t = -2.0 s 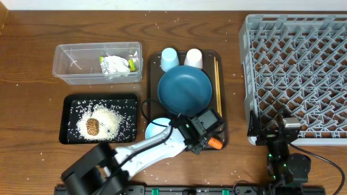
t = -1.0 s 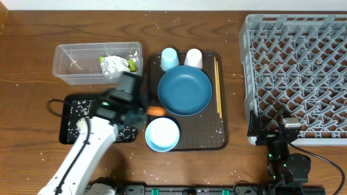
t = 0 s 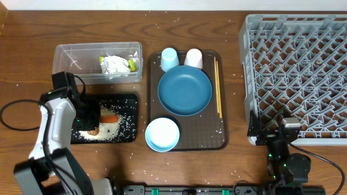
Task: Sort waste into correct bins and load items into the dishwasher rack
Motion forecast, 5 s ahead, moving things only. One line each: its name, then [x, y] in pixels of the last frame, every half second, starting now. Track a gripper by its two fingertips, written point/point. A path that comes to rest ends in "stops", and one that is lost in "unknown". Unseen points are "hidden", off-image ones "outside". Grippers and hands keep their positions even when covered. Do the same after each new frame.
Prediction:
robot's left gripper: [98, 124]/[99, 116] [101, 129]/[103, 115] [106, 123]/[111, 105] [118, 122]/[135, 103] [166, 140]/[193, 137] [175, 146]/[202, 145] [165, 140]/[192, 137] [117, 135]/[141, 119] [82, 154]/[102, 129] [95, 138]/[113, 114] [100, 136]/[119, 114]

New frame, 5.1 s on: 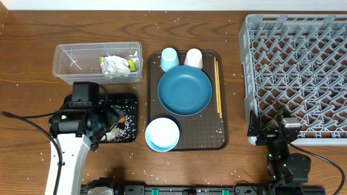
robot's left gripper: [97, 138]/[116, 115] [82, 149]/[95, 122] [78, 160]/[88, 131] [78, 160]/[88, 131] [90, 171]/[101, 142] [88, 157]/[100, 129] stops
robot's right gripper: [253, 111]/[282, 110] [253, 111]/[282, 110] [253, 111]/[282, 110] [253, 111]/[282, 110] [253, 111]/[282, 110] [253, 111]/[282, 110] [253, 111]/[282, 110] [243, 114]/[257, 110] [246, 129]/[255, 109] [223, 102]/[231, 82] [145, 136]/[161, 117]

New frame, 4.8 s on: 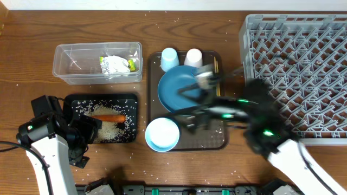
small light blue bowl: [162, 134] [162, 134] [162, 134] [162, 134] [163, 134] [164, 133] hidden hidden [271, 47] [271, 37] [282, 39]
robot's right gripper: [163, 117]/[172, 98] [146, 149]/[164, 127] [146, 156]/[160, 137] [150, 157]/[157, 145] [153, 152]/[157, 145] [154, 147]/[154, 147] [148, 142]/[148, 142] [172, 106]/[172, 106] [253, 52]/[253, 52] [268, 36]/[268, 36] [279, 37]/[279, 37]

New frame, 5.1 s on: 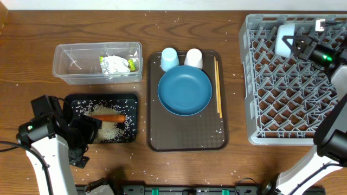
small light blue bowl: [285, 40] [293, 42] [291, 44] [288, 46] [289, 41] [288, 43] [290, 49] [293, 56] [296, 63] stops
robot's right gripper: [284, 37]/[284, 37] [293, 39]/[293, 39] [291, 41]/[291, 41] [289, 42]/[289, 42] [292, 36]/[292, 36] [289, 40]/[289, 40] [301, 42]/[301, 42] [313, 45]/[313, 45] [332, 50]/[331, 51] [315, 24]/[314, 25] [269, 44]/[281, 48]

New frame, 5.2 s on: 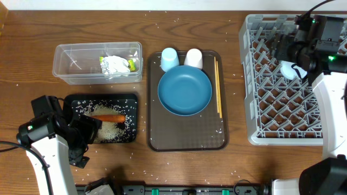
dark blue plate: [185, 90] [185, 90] [185, 90] [185, 90] [185, 90] [185, 90] [185, 91] [186, 91] [188, 91] [218, 86] [255, 80]
robot's right gripper: [275, 43]/[292, 47] [303, 59]/[303, 59] [304, 63]/[304, 63] [293, 44]/[300, 47] [203, 56]/[217, 53] [158, 106]/[169, 97] [158, 109]/[168, 102] [163, 110]/[170, 106] [167, 104]/[167, 104] [170, 97]/[170, 97] [235, 75]/[235, 75]

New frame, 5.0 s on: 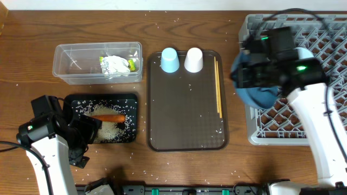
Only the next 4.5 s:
dark blue plate: [255, 80] [288, 76] [284, 75] [290, 71] [295, 74] [297, 79] [303, 82] [311, 88] [317, 91] [317, 88]
robot's right gripper: [235, 75]/[235, 75] [281, 68]/[281, 68] [278, 68]/[278, 68] [287, 63]/[287, 63] [292, 64]/[292, 64] [298, 69]/[298, 69] [303, 70]/[304, 71] [322, 76]/[323, 79] [323, 83]/[327, 93] [330, 74]/[346, 93]

